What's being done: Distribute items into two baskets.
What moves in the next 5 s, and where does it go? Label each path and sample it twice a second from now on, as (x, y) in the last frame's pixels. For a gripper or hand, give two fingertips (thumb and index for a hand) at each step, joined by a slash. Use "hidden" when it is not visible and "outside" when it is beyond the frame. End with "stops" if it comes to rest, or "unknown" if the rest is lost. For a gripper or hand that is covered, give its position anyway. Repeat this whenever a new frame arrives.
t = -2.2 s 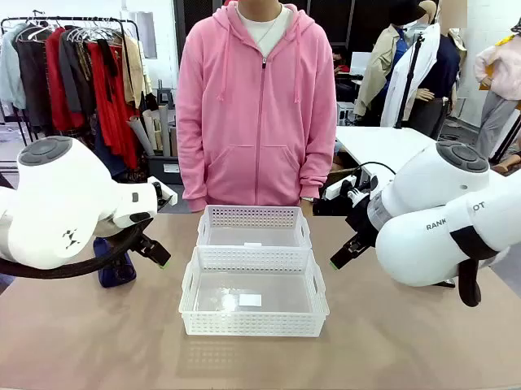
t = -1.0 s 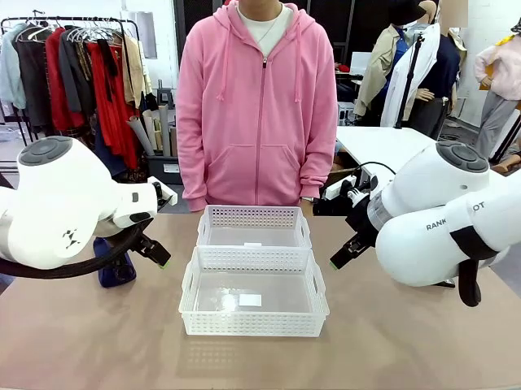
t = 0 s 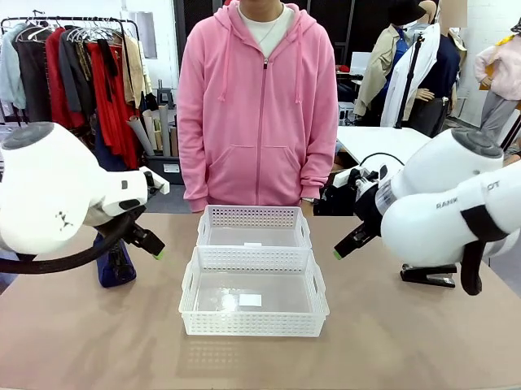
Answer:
hand on the left: outside outside outside outside (228, 171)/(227, 177) (190, 143)/(173, 145) (164, 187)/(134, 195) (167, 196)/(136, 207) stops
robot's left gripper: (161, 253)/(134, 238) (129, 234)/(109, 220) (73, 206)/(58, 203) (32, 194)/(19, 203) (7, 175)/outside (18, 174)/(8, 185) (18, 174)/(8, 185) (18, 174)/(8, 185) (25, 170)/(13, 183) (61, 169)/(35, 181) (93, 176)/(61, 186)
robot's right gripper: (364, 239)/(338, 256) (388, 221)/(366, 234) (425, 203)/(410, 207) (465, 204)/(454, 200) (482, 201)/(474, 193) (486, 202)/(480, 192) stops

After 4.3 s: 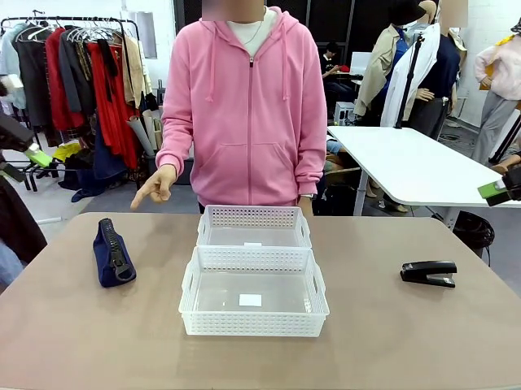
robot's left gripper: (46, 164)/(25, 178) (80, 175)/(51, 186) (111, 180)/(74, 189) (119, 195)/(79, 203) (129, 204)/(90, 213) (130, 205)/(92, 214) (130, 206)/(92, 214) (131, 219)/(94, 228) (129, 237)/(92, 247) (130, 246)/(93, 257) (126, 250)/(99, 258)

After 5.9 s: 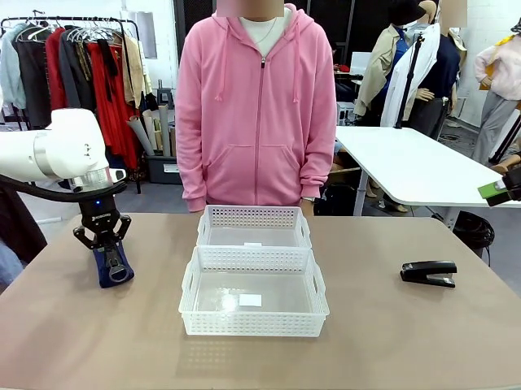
navy CAMPUS pencil case: (112, 255) (104, 240) (97, 225) (87, 207) (74, 185) (64, 168) stops
hand on the left: outside outside outside outside outside outside (214, 227)/(208, 236) (247, 168)/(245, 175) (268, 151)/(264, 156) (267, 172)/(258, 181) (264, 180)/(256, 190)
robot's left gripper: (114, 255)/(111, 256) (115, 255)/(112, 256) (110, 246)/(107, 247) (86, 202)/(84, 202) (64, 184)/(63, 183) (59, 174)/(58, 173) stops

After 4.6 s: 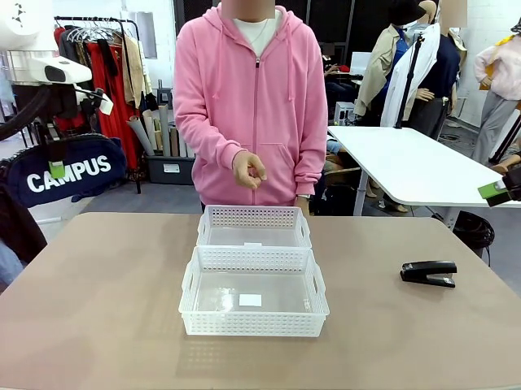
navy CAMPUS pencil case: (65, 170) (65, 170) (66, 170) (72, 182) (77, 200) (94, 211) (112, 224) (136, 241) (151, 249) (125, 246) (71, 236)
hand on the left: (265, 178)/(256, 188) (264, 180)/(256, 191) (262, 183)/(254, 194) (263, 187)/(254, 197) (266, 190)/(256, 202) (268, 192)/(257, 205) (265, 192)/(255, 204) (265, 189)/(256, 202) (255, 136)/(242, 110) (259, 115)/(229, 69) (252, 117)/(225, 77)
robot's left gripper: (60, 176)/(59, 175) (60, 176)/(59, 175) (61, 176)/(60, 175) (63, 185)/(62, 184) (72, 206)/(72, 204) (90, 216)/(90, 214) (106, 229)/(107, 227) (129, 244)/(130, 241) (144, 251)/(145, 249) (139, 247)/(141, 245) (63, 240)/(65, 238)

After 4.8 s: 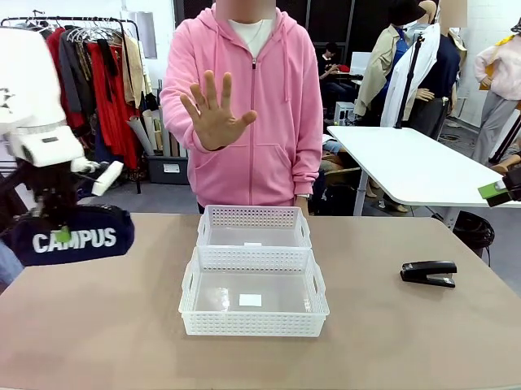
navy CAMPUS pencil case: (72, 236) (71, 236) (71, 236) (71, 236) (71, 236) (71, 236) (71, 236) (84, 225) (112, 209) (141, 198) (173, 194)
hand on the left: (255, 115)/(227, 73) (248, 121)/(223, 84) (250, 122)/(226, 87) (253, 128)/(231, 101) (260, 155)/(244, 158) (262, 173)/(249, 194) (260, 176)/(247, 200) (259, 175)/(247, 197) (260, 176)/(248, 198) (264, 177)/(251, 198) (265, 176)/(252, 198)
hand on the right: (294, 222)/(298, 232) (292, 223)/(296, 233) (296, 223)/(300, 233) (299, 223)/(303, 232) (302, 223)/(306, 232) (300, 222)/(304, 231) (297, 221)/(301, 230) (298, 221)/(302, 231) (300, 222)/(304, 232) (304, 223)/(308, 233) (304, 224)/(309, 234)
robot's left gripper: (73, 238)/(74, 236) (64, 240)/(66, 238) (64, 240)/(66, 238) (64, 240)/(66, 238) (64, 240)/(66, 238) (64, 240)/(66, 238) (64, 240)/(66, 238) (75, 232)/(77, 230) (103, 212)/(105, 210) (135, 200)/(137, 198) (165, 197)/(166, 196)

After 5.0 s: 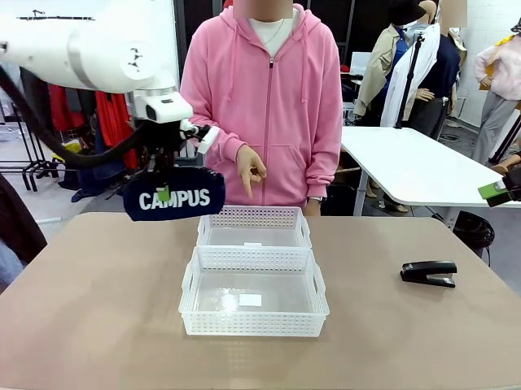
navy CAMPUS pencil case: (173, 194) (210, 188) (234, 193) (250, 200) (253, 209) (254, 218) (255, 226) (255, 230) (256, 234) stops
hand on the left: (265, 176)/(252, 198) (264, 176)/(251, 198) (264, 176)/(252, 198) (263, 174)/(251, 194) (257, 170)/(249, 184) outside outside outside (216, 223)/(211, 232) stops
robot's left gripper: (165, 197)/(166, 196) (202, 191)/(202, 190) (230, 193)/(230, 192) (244, 201)/(244, 200) (246, 211)/(246, 210) (248, 220)/(248, 219) (249, 227)/(249, 225) (249, 234)/(249, 233) (250, 235)/(250, 234) (250, 238)/(250, 230) (245, 223)/(246, 208)

